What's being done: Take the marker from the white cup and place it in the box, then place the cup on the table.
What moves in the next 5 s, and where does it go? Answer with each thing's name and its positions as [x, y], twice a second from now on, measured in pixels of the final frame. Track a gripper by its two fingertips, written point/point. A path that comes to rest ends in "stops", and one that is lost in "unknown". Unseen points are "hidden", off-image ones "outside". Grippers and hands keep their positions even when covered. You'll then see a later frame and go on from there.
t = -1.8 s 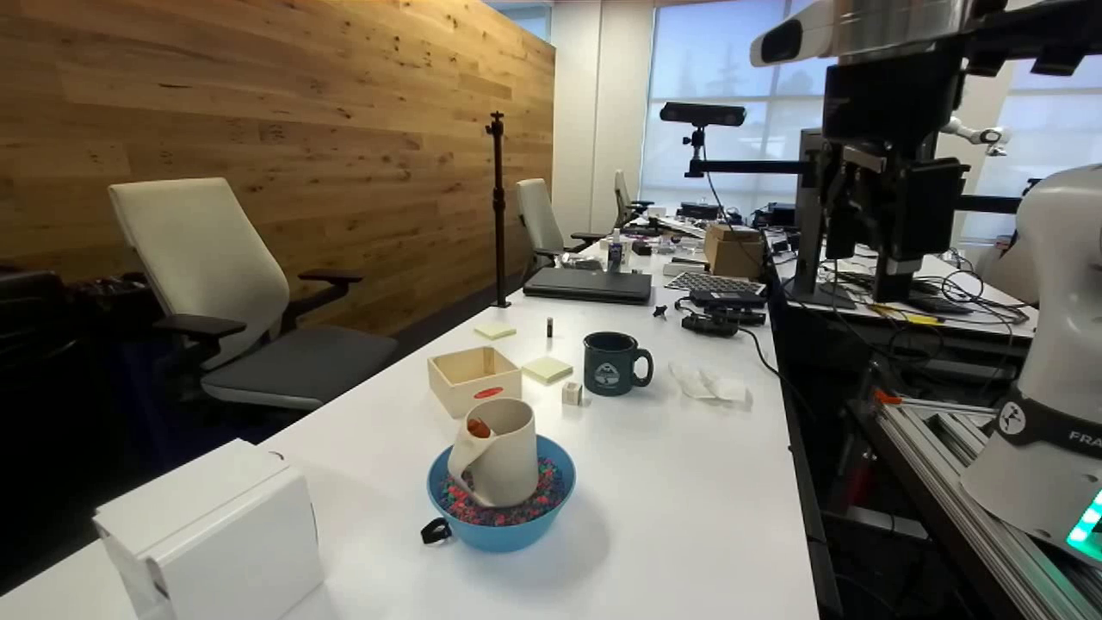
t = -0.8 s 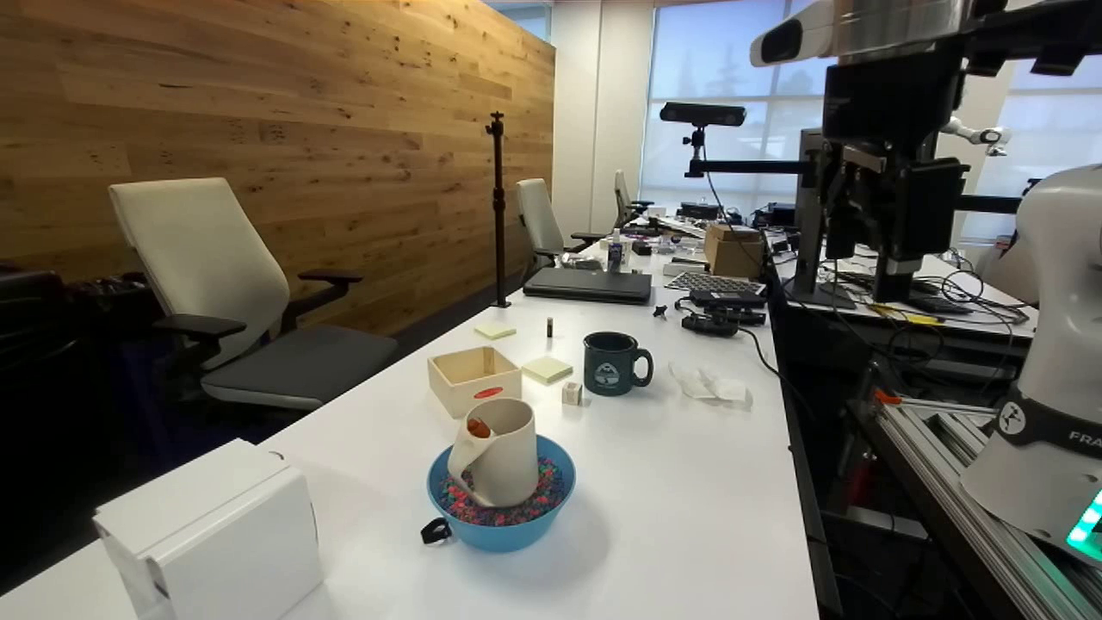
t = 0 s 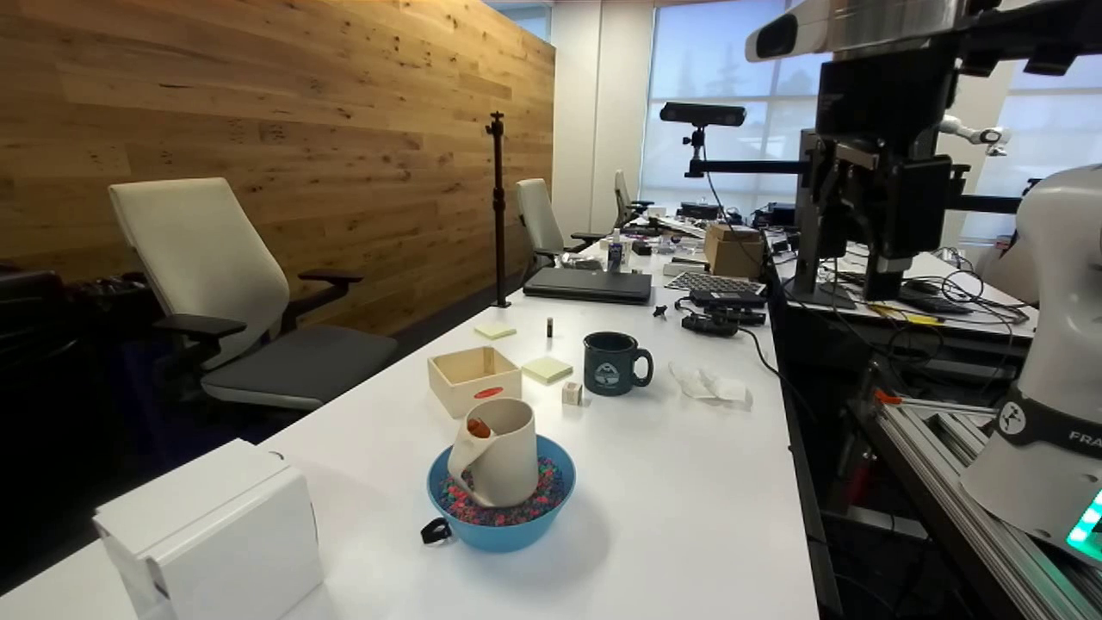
gripper: [831, 259]/[875, 297] [742, 245]/[772, 277] [654, 248]/[671, 281] [636, 265]/[682, 296] [635, 268]/[682, 299] [549, 287]/[599, 327] [534, 335]/[596, 373] [561, 348]/[608, 389] [533, 345]/[575, 386] [513, 371]/[554, 416] [480, 385]/[509, 432]

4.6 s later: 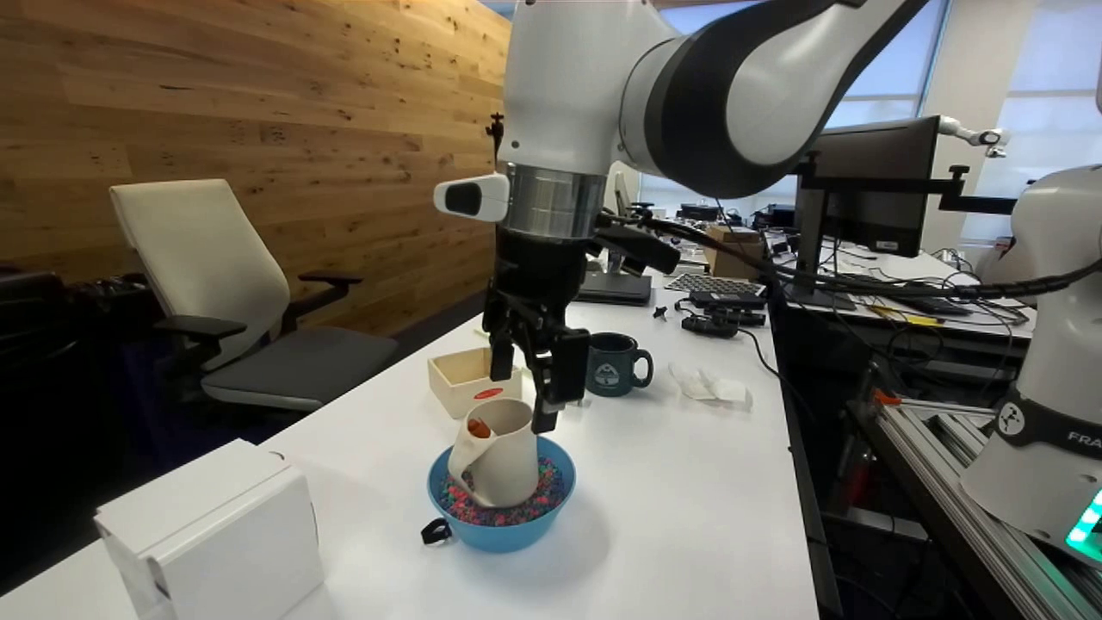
orange-capped marker: [496, 458] [496, 458] [496, 458] [496, 458] [496, 458] [496, 458] [495, 457] [495, 457] [492, 442] [486, 387] [479, 332]
gripper: [504, 381]/[543, 428] [474, 379]/[499, 426] [462, 380]/[477, 430] [476, 398]/[492, 449] [478, 401]/[493, 448] [469, 405]/[479, 443] [466, 419]/[471, 437] [468, 423]/[471, 436] [463, 417]/[465, 426] [439, 376]/[439, 384] [452, 282]/[450, 288]

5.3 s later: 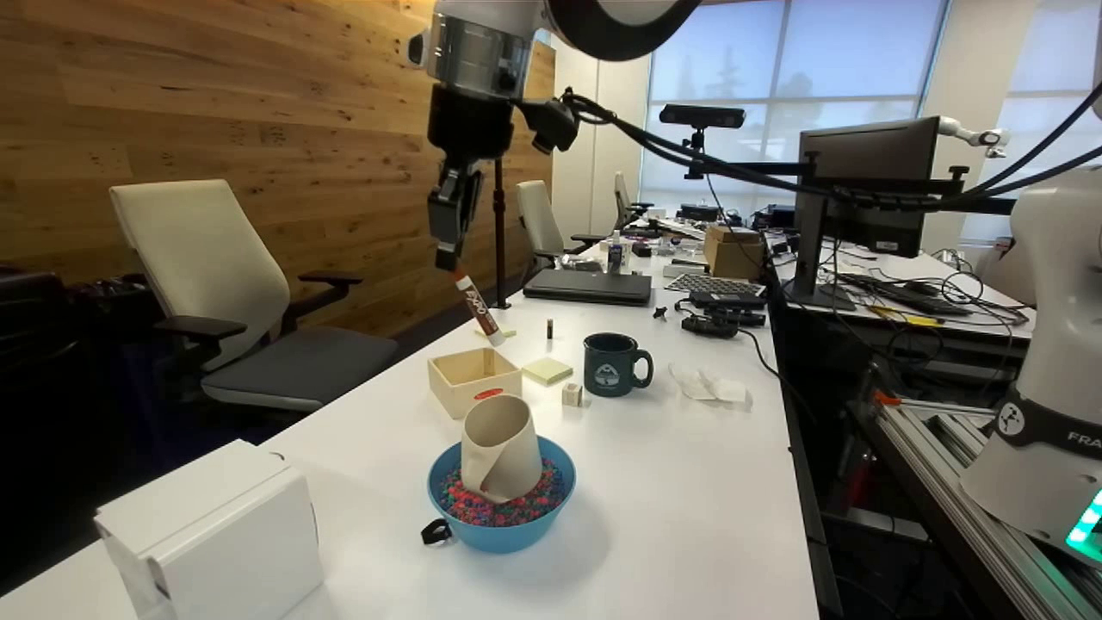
orange-capped marker: [475, 303] [485, 311] [494, 319] [498, 328] [482, 342] [466, 355] [458, 368] [457, 380] [453, 383] [459, 384] [467, 385]
gripper: [450, 262]/[447, 267] [436, 301]/[431, 306] [487, 302]/[483, 306] [481, 289]/[477, 293] [459, 288]/[457, 292] [445, 320]/[444, 325] [446, 342]/[447, 347] [449, 351]/[454, 363] [418, 299]/[422, 327] [454, 339]/[458, 391] [519, 353]/[523, 409]

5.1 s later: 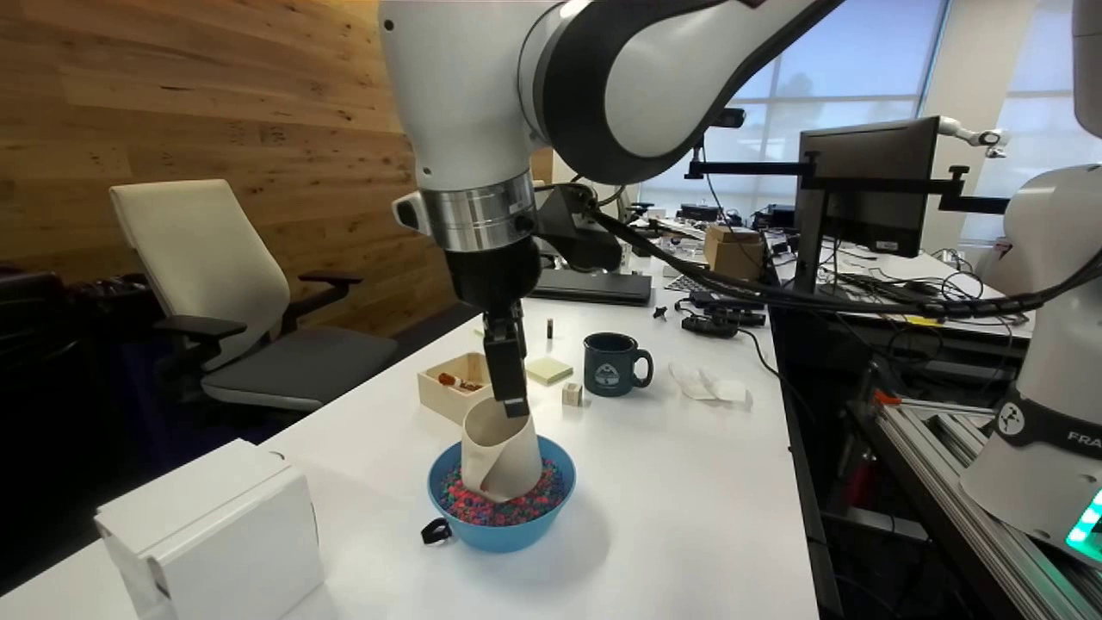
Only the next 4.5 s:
white cup: [501, 448] [501, 448] [502, 444] [508, 415] [515, 386] [524, 367] [543, 383] [561, 399] [575, 416] [580, 429]
gripper: [517, 357]/[519, 412] [505, 368]/[498, 411] [524, 395]/[522, 435] [523, 429]/[523, 447] [508, 413]/[507, 415] [540, 334]/[539, 336] [554, 360]/[553, 362] [572, 380]/[570, 382] [599, 404]/[597, 406] [604, 378]/[589, 388]

